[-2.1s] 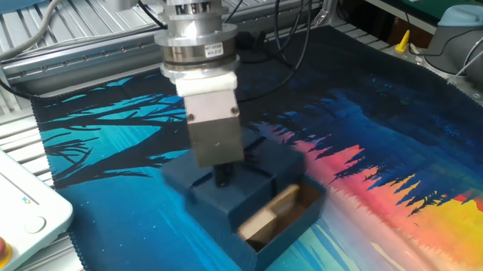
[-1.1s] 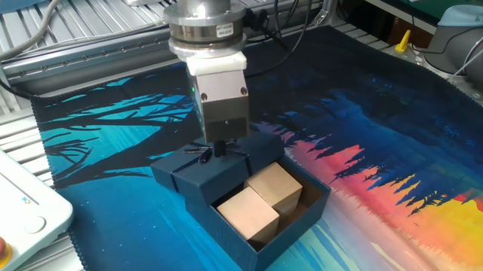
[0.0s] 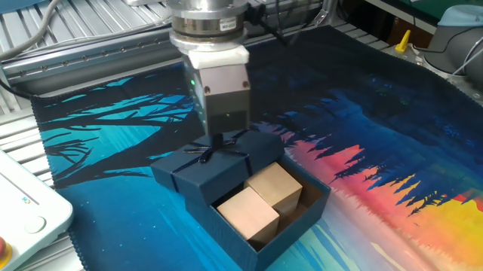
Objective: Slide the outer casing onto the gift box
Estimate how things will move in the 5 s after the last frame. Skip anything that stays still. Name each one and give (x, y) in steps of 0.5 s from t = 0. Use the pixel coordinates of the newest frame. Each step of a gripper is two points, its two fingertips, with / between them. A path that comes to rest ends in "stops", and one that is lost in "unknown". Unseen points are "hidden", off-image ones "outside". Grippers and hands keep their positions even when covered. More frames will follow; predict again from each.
blue gift box lid with ribbon: (218, 165) (218, 165) (218, 165) (218, 165) (218, 165) (219, 165) (223, 166) (227, 165) (230, 164) (232, 164) (233, 165)
robot gripper: (216, 145)/(217, 150) (192, 135)/(195, 139) (181, 135)/(183, 139) (171, 135)/(174, 139) (179, 139)/(182, 143) (184, 142)/(188, 146) (189, 148)/(194, 151) (193, 152)/(198, 156) (196, 157)/(201, 161) (198, 163)/(203, 167) (201, 164)/(205, 168)

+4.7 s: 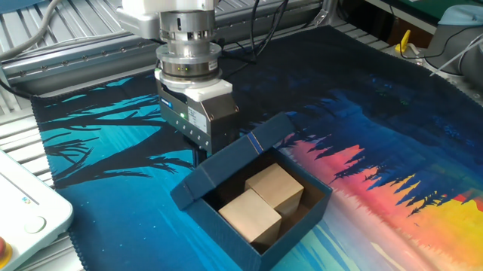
blue gift box lid with ribbon: (232, 164) (234, 165) (236, 167) (237, 171) (238, 176) (239, 182) (241, 187) (243, 190) (246, 193) (249, 195) (250, 195)
blue gift box base: (259, 207) (261, 209) (263, 210) (266, 212) (269, 215) (270, 215) (270, 216) stops
pale wooden cube: (251, 221) (252, 223) (254, 225) (257, 228) (261, 231) (263, 233) (265, 234) (267, 235) (270, 237) stops
tan wooden cube: (275, 194) (277, 195) (278, 197) (281, 199) (284, 201) (285, 201) stops
robot gripper: (198, 166)/(203, 169) (202, 164)/(207, 167) (206, 162)/(211, 166) (210, 164)/(215, 168) (215, 169)/(220, 172) (219, 173)/(223, 176) (225, 177)/(229, 181) (230, 183)/(234, 187) (237, 190)/(241, 194) (242, 194)/(246, 199) (243, 190)/(247, 194)

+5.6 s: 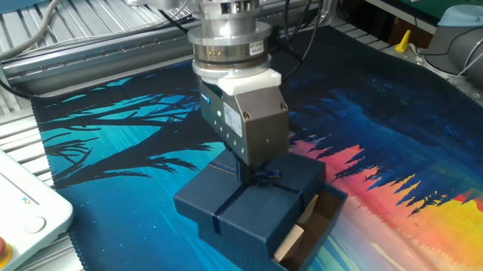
blue gift box lid with ribbon: (250, 193) (250, 193) (250, 193) (250, 193) (250, 193) (250, 193) (250, 193) (255, 195) (260, 198) (268, 201) (274, 204)
robot gripper: (242, 180)/(246, 184) (240, 168)/(245, 173) (225, 147)/(230, 151) (207, 140)/(211, 144) (189, 137)/(194, 141) (190, 151)/(195, 155) (198, 165)/(203, 169) (205, 167)/(210, 171) (212, 170)/(216, 173) (217, 171)/(221, 175) (221, 172)/(226, 175)

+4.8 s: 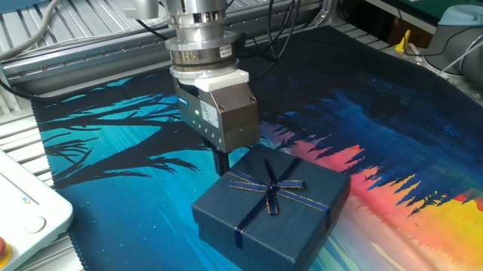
robot gripper: (220, 172)/(224, 175) (224, 172)/(229, 175) (224, 169)/(228, 172) (225, 157)/(229, 161) (231, 151)/(235, 155) (246, 153)/(250, 157) (266, 172)/(271, 177) (253, 157)/(257, 162) (229, 139)/(234, 142) (231, 145)/(235, 148) (232, 136)/(237, 140)

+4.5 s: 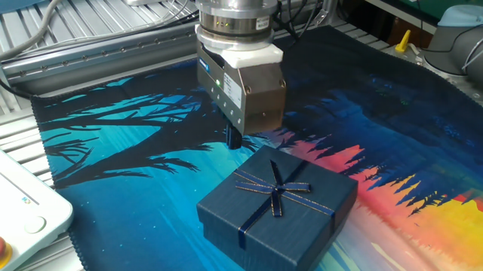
robot gripper: (231, 145)/(235, 148) (232, 136)/(237, 140) (245, 137)/(250, 141) (276, 146)/(282, 150) (302, 168)/(308, 173) (313, 191)/(319, 196) (310, 211)/(316, 217) (309, 224)/(315, 230) (310, 233)/(316, 239) (312, 238)/(318, 244) (309, 224)/(315, 230)

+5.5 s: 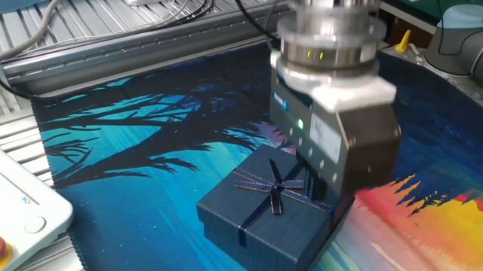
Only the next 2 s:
robot gripper: (312, 196)/(318, 201) (321, 179)/(329, 184) (328, 181)/(336, 185) (300, 169)/(307, 173) (266, 143)/(272, 148)

